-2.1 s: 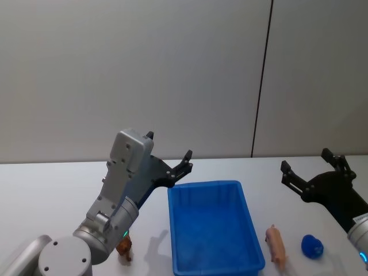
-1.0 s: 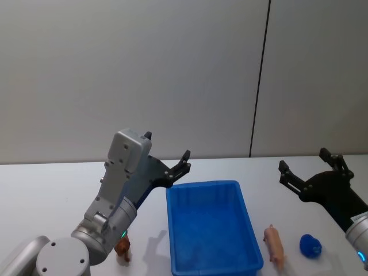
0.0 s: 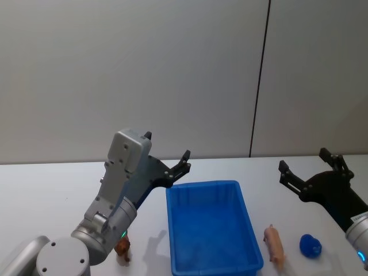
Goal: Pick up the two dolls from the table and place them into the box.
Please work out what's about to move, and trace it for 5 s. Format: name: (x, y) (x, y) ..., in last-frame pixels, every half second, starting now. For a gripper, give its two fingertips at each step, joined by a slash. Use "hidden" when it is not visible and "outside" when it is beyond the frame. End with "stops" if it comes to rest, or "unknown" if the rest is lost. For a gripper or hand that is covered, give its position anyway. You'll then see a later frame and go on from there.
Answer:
blue toy figure: (311, 246) (311, 246) (311, 246) (311, 246) (311, 246) (311, 246) (308, 246) (307, 235) (309, 218) (293, 194) (260, 184)
robot's right gripper: (281, 166)/(319, 154) (282, 167)/(320, 155) (290, 176)/(326, 165) (301, 188)/(335, 180) (304, 209)/(336, 201) (296, 233)/(327, 226) (293, 251)/(316, 245) (298, 248)/(313, 244) (301, 224)/(313, 219) (285, 201)/(294, 195) (252, 192)/(259, 186)

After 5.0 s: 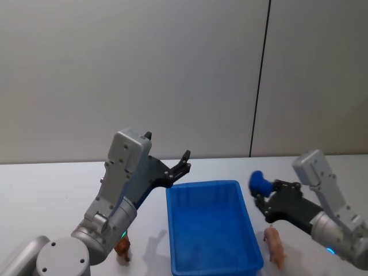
blue toy figure: (260, 184) (220, 235) (214, 237) (208, 238) (201, 240) stops
robot's left gripper: (149, 133)/(185, 151) (149, 133)/(185, 151) (149, 133)/(185, 151) (149, 133)/(185, 151) (149, 133)/(185, 151) (145, 137)/(182, 153) (131, 149)/(168, 162) (116, 173)/(152, 183) (104, 198)/(139, 206) (101, 216)/(136, 222) (102, 226)/(136, 230)
robot's right gripper: (252, 192)/(259, 186) (210, 203)/(226, 182) (203, 206)/(224, 178) (228, 199)/(253, 175) (263, 192)/(293, 174) (284, 189)/(317, 175) (290, 189)/(324, 175) (292, 189)/(326, 175) stops

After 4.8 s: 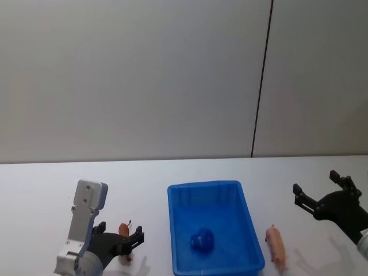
blue toy figure: (201, 240) (201, 240) (201, 240) (201, 240) (201, 240) (201, 240) (201, 240) (208, 248) (213, 259) (200, 254) (193, 252)
brown toy lion: (123, 241) (123, 241) (123, 241) (124, 241) (120, 231) (124, 200) (152, 175) (185, 212) (203, 225) stops
robot's left gripper: (102, 224)/(136, 228) (104, 228)/(137, 232) (108, 231)/(138, 235) (117, 232)/(132, 234) (114, 221)/(126, 224) (120, 188)/(131, 192) (148, 162)/(159, 168) (179, 159)/(192, 166) (179, 157)/(205, 172) (149, 155)/(181, 171) (131, 156)/(163, 172)

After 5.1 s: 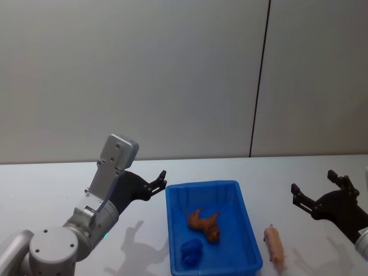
pink toy pig: (275, 247) (275, 247) (275, 247) (275, 247) (275, 247) (275, 247) (275, 247) (275, 247) (276, 246) (280, 245) (287, 237)
robot's right gripper: (293, 189)/(327, 175) (293, 193)/(327, 180) (293, 210)/(325, 195) (291, 229)/(322, 213) (283, 247)/(313, 231) (275, 255)/(305, 238) (267, 256)/(297, 239) (265, 255)/(294, 240) (266, 252)/(286, 242) (273, 250)/(283, 244) (282, 243)/(293, 239)

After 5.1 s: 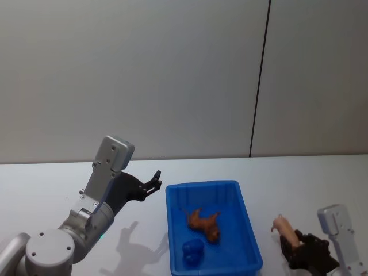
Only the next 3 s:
brown toy lion: (204, 225) (204, 225) (204, 225) (205, 220) (205, 217) stops
pink toy pig: (288, 235) (277, 211) (245, 195) (225, 244) (223, 258) stops
robot's right gripper: (282, 239)/(293, 235) (271, 217)/(282, 211) (240, 203)/(251, 195) (204, 206)/(223, 185) (207, 205)/(233, 180) (223, 203)/(251, 179) (229, 202)/(257, 179)

